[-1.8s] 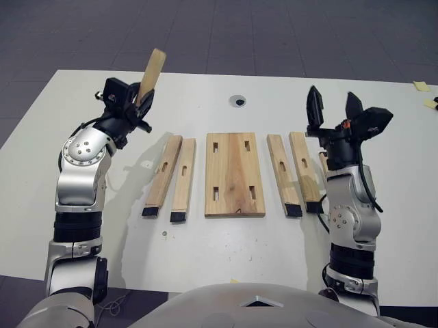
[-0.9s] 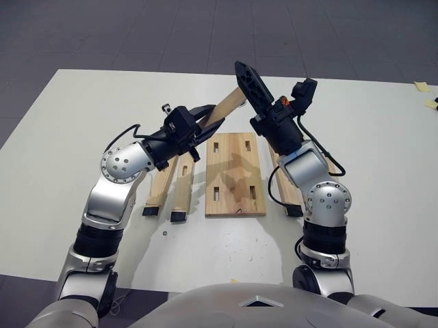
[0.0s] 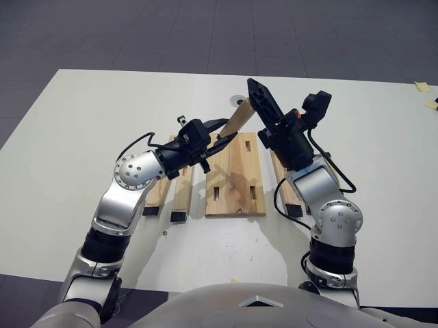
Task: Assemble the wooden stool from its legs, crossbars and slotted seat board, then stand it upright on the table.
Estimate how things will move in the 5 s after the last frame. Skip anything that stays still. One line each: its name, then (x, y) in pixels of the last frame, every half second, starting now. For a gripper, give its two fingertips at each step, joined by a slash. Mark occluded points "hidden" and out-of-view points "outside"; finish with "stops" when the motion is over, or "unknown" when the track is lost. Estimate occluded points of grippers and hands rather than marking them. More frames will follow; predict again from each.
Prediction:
short wooden crossbar: (235, 121) (237, 117) (237, 117) (237, 116) (261, 123) (290, 131) (312, 139) (308, 147) stops
slotted wooden leg: (285, 175) (285, 175) (285, 175) (285, 175) (285, 175) (285, 175) (285, 175) (288, 174) (291, 173) (294, 173) (298, 172)
left gripper: (229, 120)/(238, 133) (229, 115)/(240, 127) (228, 116)/(239, 129) (227, 117)/(238, 130) (192, 105)/(211, 114) (149, 91)/(179, 94) (117, 82)/(155, 80) (126, 93)/(167, 93) (131, 96)/(173, 100) (136, 98)/(178, 105) (141, 99)/(183, 109)
right gripper: (248, 79)/(256, 86) (261, 89)/(268, 95) (244, 100)/(255, 99) (227, 111)/(241, 104) (249, 119)/(262, 113) (281, 126)/(291, 124) (306, 134)/(314, 135) (303, 143)/(311, 143) stops

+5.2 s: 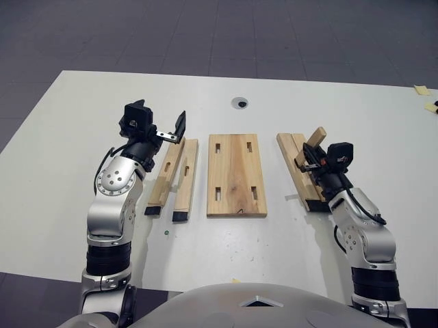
slotted wooden leg: (314, 172) (318, 171) (318, 171) (318, 171) (318, 171) (318, 171) (318, 171) (318, 171) (318, 171) (318, 171) (332, 169)
short wooden crossbar: hidden hidden (335, 175) (335, 175) (335, 175) (335, 175) (335, 175) (335, 175) (335, 175) (335, 175) (349, 169)
left gripper: (143, 100)/(185, 111) (142, 98)/(183, 109) (142, 96)/(183, 107) (144, 96)/(185, 107) (147, 97)/(188, 108) (149, 98)/(190, 109) (150, 98)/(191, 109) (153, 98)/(193, 111) (151, 105)/(190, 115) stops
right gripper: (304, 143)/(314, 143) (300, 143)/(320, 143) (310, 58)/(350, 55) (287, 93)/(322, 91) (290, 94)/(325, 92) (294, 87)/(330, 86) (296, 62)/(334, 60) (285, 93)/(318, 92) (311, 96)/(335, 92) (285, 181)/(309, 175) (289, 191)/(316, 180)

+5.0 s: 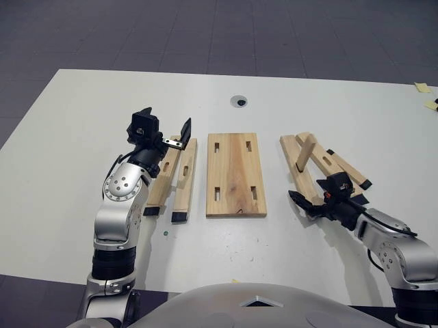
short wooden crossbar: (306, 152) (309, 152) (308, 137) (303, 127) (296, 127) (294, 130) (272, 141) (272, 141) (275, 122) (219, 91) (190, 89)
slotted wooden leg: (302, 176) (300, 174) (294, 154) (280, 129) (264, 108) (257, 102) (239, 116) (240, 116) (236, 102) (176, 77) (149, 77)
left gripper: (151, 107)/(190, 118) (151, 109)/(191, 120) (164, 106)/(199, 106) (180, 102)/(210, 95) (192, 101)/(219, 93) (207, 91)/(231, 91) (224, 75)/(250, 76) (231, 83)/(245, 85) (231, 63)/(244, 63) (164, 38)/(176, 34) (134, 39)/(146, 34)
right gripper: (289, 191)/(316, 180) (295, 185)/(315, 177) (293, 169)/(310, 161) (278, 151)/(298, 144) (260, 138)/(281, 133) (253, 134)/(275, 131) (240, 145)/(264, 141) (240, 145)/(264, 141) (242, 144)/(265, 131) (256, 175)/(280, 154) (254, 185)/(278, 164)

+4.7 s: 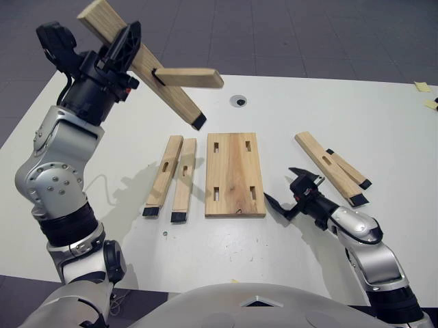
short wooden crossbar: (188, 77) (192, 96) (196, 116) (199, 131) (201, 129) (206, 130) (211, 128) (212, 126) (216, 132) (220, 134) (220, 134)
slotted wooden leg: (144, 66) (153, 84) (161, 102) (168, 116) (168, 115) (173, 115) (177, 114) (180, 114) (187, 119) (192, 118) (192, 118)
slotted wooden leg: (163, 176) (160, 174) (158, 173) stops
slotted wooden leg: (184, 180) (179, 178) (175, 177) (171, 176) stops
slotted wooden seat board: (235, 174) (228, 175) (222, 175) (229, 174) (276, 168) (262, 170) (249, 170) (244, 165) stops
left gripper: (127, 27)/(139, 21) (139, 48)/(150, 43) (151, 68)/(161, 65) (160, 83)/(170, 82) (161, 81)/(172, 80) (167, 81)/(177, 80) (171, 80)/(181, 78) (173, 81)/(182, 80) (181, 87)/(191, 87) (187, 86)/(197, 87) (189, 86)/(198, 87)
right gripper: (264, 193)/(289, 168) (247, 180)/(270, 161) (230, 166)/(252, 154) (226, 153)/(249, 147) (263, 150)/(291, 146) (259, 181)/(284, 165) (254, 203)/(277, 177) (252, 193)/(276, 170) (256, 191)/(280, 168) stops

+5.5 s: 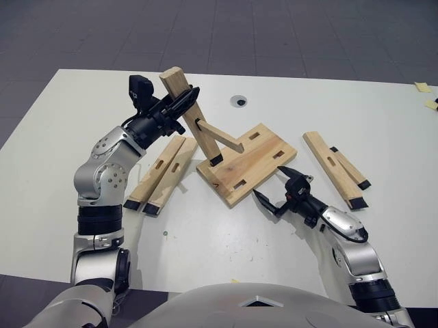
short wooden crossbar: (220, 135) (224, 147) (226, 154) (227, 156) (226, 153) (226, 148) (225, 143) (227, 143) stops
slotted wooden leg: (192, 118) (197, 124) (196, 133) (192, 137) (192, 135) (192, 130) (192, 125) stops
slotted wooden seat board: (247, 165) (246, 164) (242, 162) (238, 159) (238, 157) (238, 155) (238, 153) (237, 151) stops
left gripper: (190, 85)/(200, 87) (196, 96)/(206, 100) (194, 106)/(204, 110) (189, 112)/(200, 115) outside outside outside (170, 25)/(214, 39) (157, 80)/(195, 94) (142, 148)/(172, 163) (137, 175)/(160, 190)
right gripper: (253, 189)/(277, 167) (253, 188)/(278, 166) (255, 185)/(280, 163) (256, 179)/(283, 158) (255, 177)/(283, 156) (254, 178)/(282, 157) (253, 178)/(281, 157) (252, 178)/(279, 156) (253, 180)/(280, 159) (254, 182)/(281, 162) (254, 183)/(282, 163)

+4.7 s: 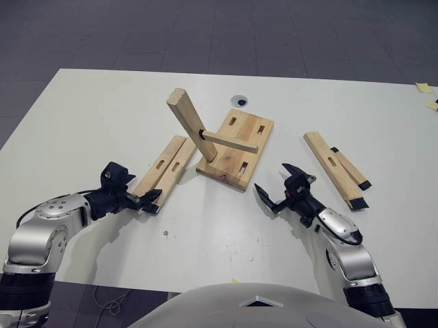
short wooden crossbar: (229, 141) (229, 141) (229, 141) (233, 142) (235, 142) (235, 142) (235, 142) (236, 142) (236, 142) (236, 142) (241, 144)
slotted wooden leg: (193, 126) (193, 126) (193, 126) (196, 129) (198, 130) (197, 130) (197, 130) (197, 131) (198, 133) (198, 132) (202, 136)
slotted wooden leg: (155, 172) (153, 171) (151, 169) (150, 170) (167, 141) (196, 92) (225, 43) (241, 27) (249, 32) (314, 39) (355, 55)
slotted wooden leg: (170, 176) (171, 176) (172, 176) (181, 183) (185, 186) stops
left gripper: (136, 176)/(162, 191) (137, 175)/(159, 190) (139, 174)/(155, 190) (135, 176)/(147, 189) (148, 149)/(159, 165) (171, 103)/(185, 124) (195, 57)/(211, 84) (205, 35)/(223, 67) (206, 31)/(227, 65) (189, 57)/(206, 93) (211, 98)/(218, 139)
right gripper: (255, 183)/(282, 163) (254, 183)/(282, 163) (253, 182)/(281, 163) (254, 181)/(283, 163) (260, 145)/(285, 130) (268, 85)/(287, 76) (276, 24)/(290, 22) (279, 0)/(291, 0) (279, 0)/(291, 0) (343, 3)/(352, 5) (381, 20)/(389, 24)

